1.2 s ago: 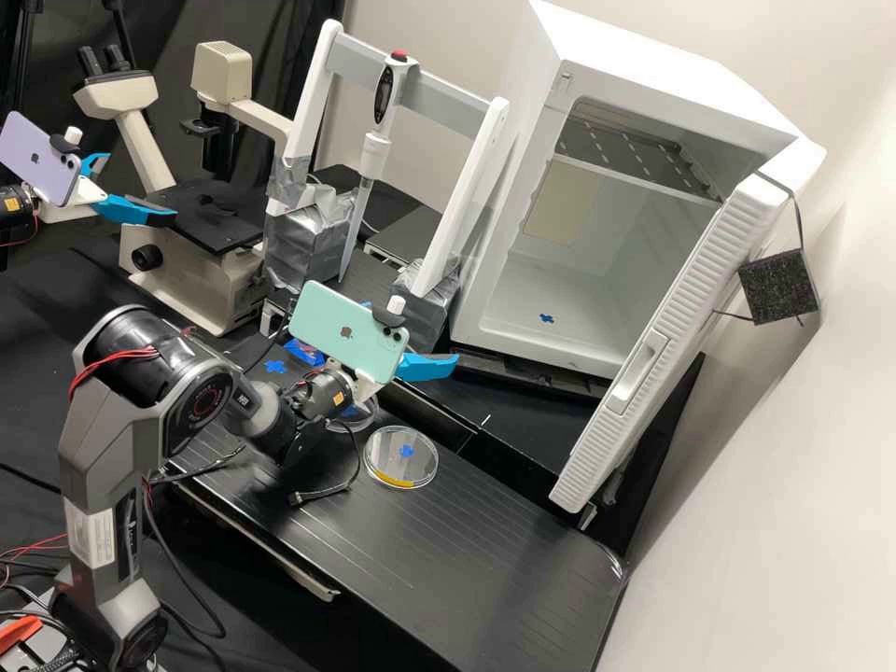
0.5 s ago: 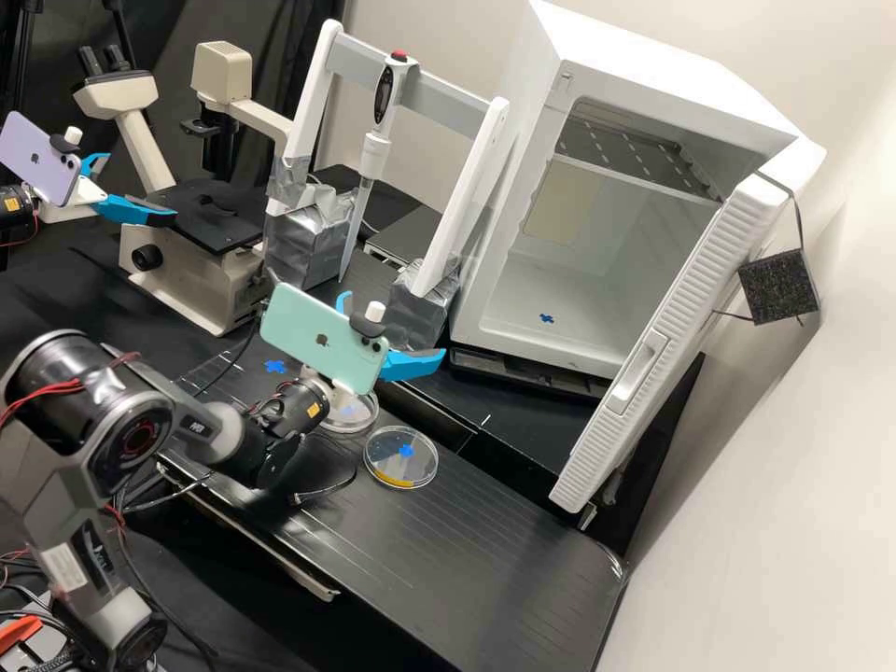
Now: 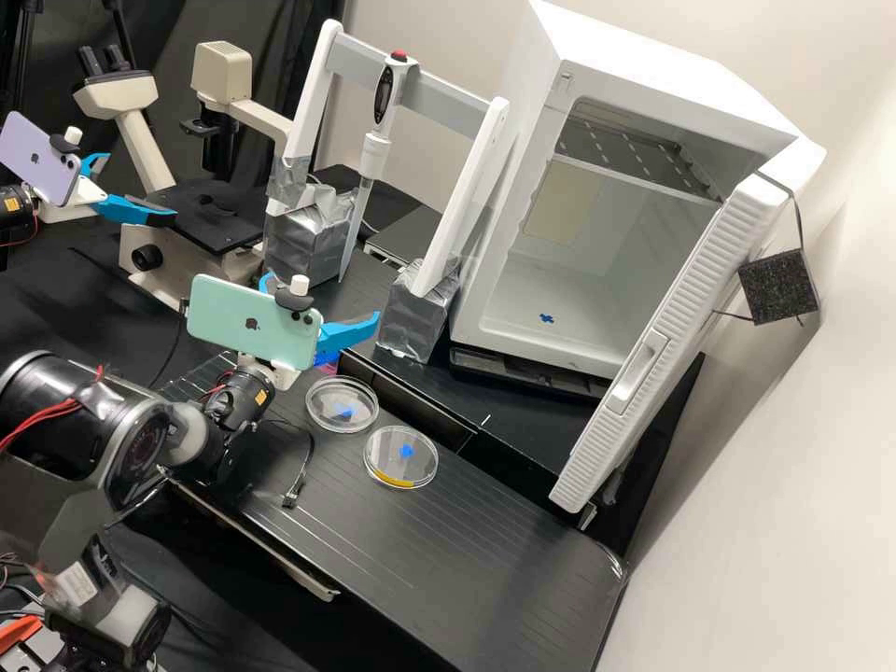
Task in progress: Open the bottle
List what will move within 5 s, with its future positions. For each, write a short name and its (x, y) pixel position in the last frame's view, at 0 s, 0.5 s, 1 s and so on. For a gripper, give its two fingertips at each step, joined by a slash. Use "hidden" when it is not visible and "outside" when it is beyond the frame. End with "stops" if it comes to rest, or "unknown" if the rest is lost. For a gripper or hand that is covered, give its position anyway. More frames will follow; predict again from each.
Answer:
white bottle cap: hidden hidden hidden hidden hidden (311, 323) (311, 322) (314, 316) (310, 315) (279, 332) (266, 342)
robot's right gripper: (385, 318)/(274, 275) (371, 330)/(278, 296) (339, 313)/(319, 306) (337, 315)/(317, 308) (335, 314)/(315, 307) (332, 312)/(312, 305) (332, 312)/(312, 305) (337, 303)/(317, 295) (339, 309)/(318, 300) (300, 318)/(277, 311) (286, 331)/(264, 324)

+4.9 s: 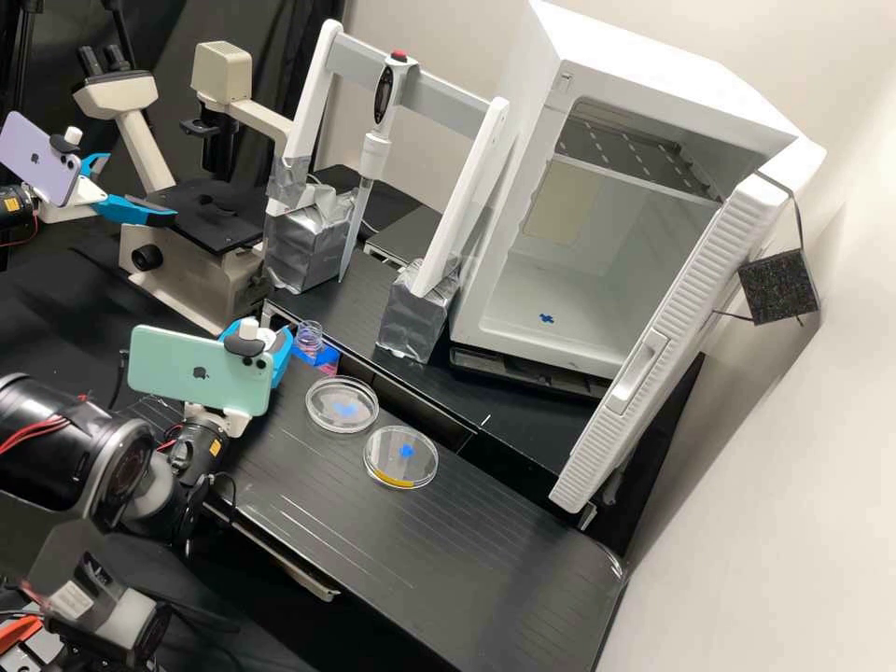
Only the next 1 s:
robot's right gripper: (285, 329)/(262, 323) (293, 338)/(270, 331) (335, 362)/(218, 327)

